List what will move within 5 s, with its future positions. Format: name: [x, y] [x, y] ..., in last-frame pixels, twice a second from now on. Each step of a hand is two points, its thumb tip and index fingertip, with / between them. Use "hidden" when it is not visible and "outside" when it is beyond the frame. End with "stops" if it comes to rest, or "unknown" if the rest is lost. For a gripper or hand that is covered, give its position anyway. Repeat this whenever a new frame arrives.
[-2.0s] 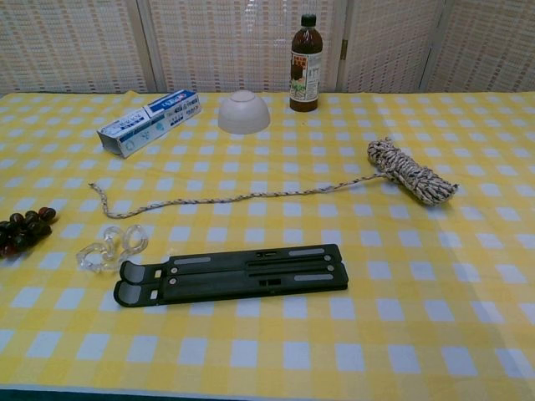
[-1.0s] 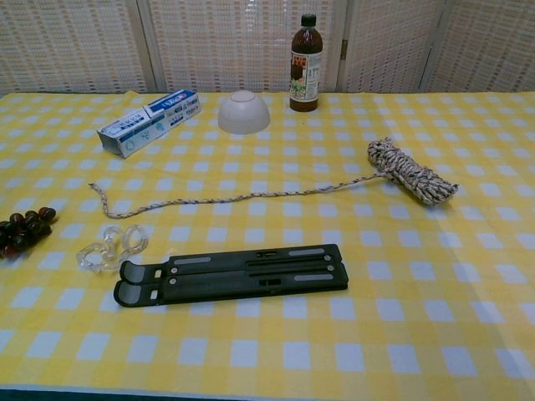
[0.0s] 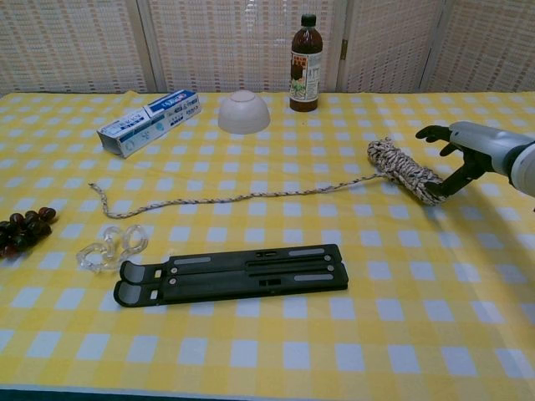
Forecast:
speckled rope bundle: [400, 172] [389, 172] [375, 174] [378, 166] [380, 165] [379, 163] [370, 145] [365, 122] [366, 128] [368, 135] [369, 139]
left robot hand: outside outside outside outside outside outside outside [45, 171]/[69, 140] [84, 202]/[99, 183] [91, 215]/[103, 202] [95, 217]/[103, 209]
right robot hand: [426, 185]/[416, 136] [404, 194]/[392, 146] [387, 201]/[365, 152] [399, 190]/[381, 143] [401, 177]/[389, 136] [397, 171]/[389, 150] [388, 152]/[380, 130] [386, 130]/[374, 106] [389, 136]/[378, 111] [389, 142]/[378, 118] [391, 146]/[379, 122]

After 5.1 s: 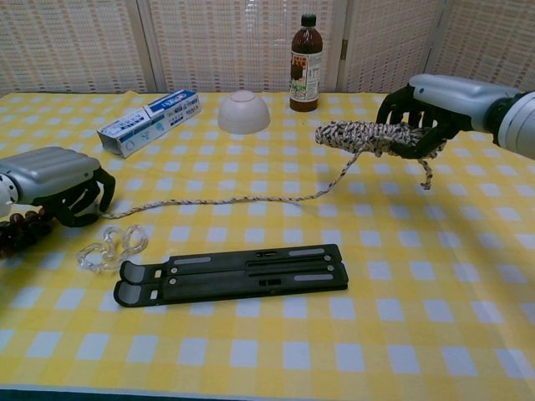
speckled rope bundle: [369, 140] [370, 141] [358, 130] [288, 142] [209, 170] [186, 148] [236, 68] [277, 42] [276, 47] [212, 73] [176, 127]
left robot hand: [96, 217]/[103, 210] [98, 216]/[100, 210] [101, 187]/[102, 180] [130, 111]/[130, 103] [173, 33]/[173, 23] [186, 8]/[184, 0] [110, 90]/[109, 79] [75, 161]/[75, 148] [91, 151]/[92, 140] [131, 111]/[132, 101] [177, 48]/[178, 36]
right robot hand: [391, 147]/[380, 123] [391, 148]/[380, 124] [382, 139]/[370, 114] [319, 154]/[304, 123] [247, 185]/[229, 149] [206, 165]/[202, 135] [247, 88]/[256, 58] [276, 26]/[289, 2] [276, 32]/[285, 4] [227, 78]/[224, 37] [206, 148]/[200, 106]

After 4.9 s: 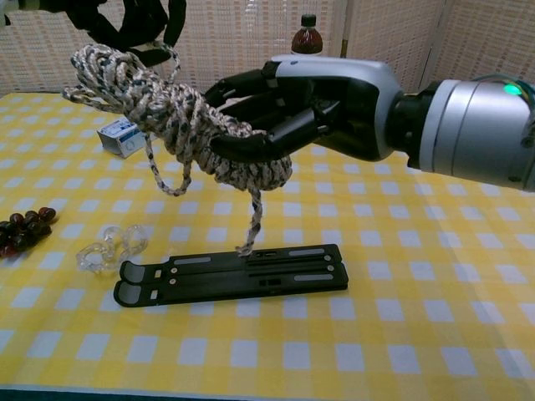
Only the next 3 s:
speckled rope bundle: [179, 122] [167, 133] [181, 95] [226, 56] [266, 46] [305, 46] [323, 63]
left robot hand: [169, 54]/[169, 43] [200, 29]/[203, 17] [182, 45]/[187, 33] [151, 88]/[149, 77] [98, 118]/[103, 92] [23, 122]/[53, 61] outside
right robot hand: [212, 145]/[205, 100] [184, 150]/[188, 120] [184, 107]/[199, 90] [223, 55]/[238, 41] [264, 45]/[275, 16] [316, 59]/[318, 21] [343, 78]/[339, 38]

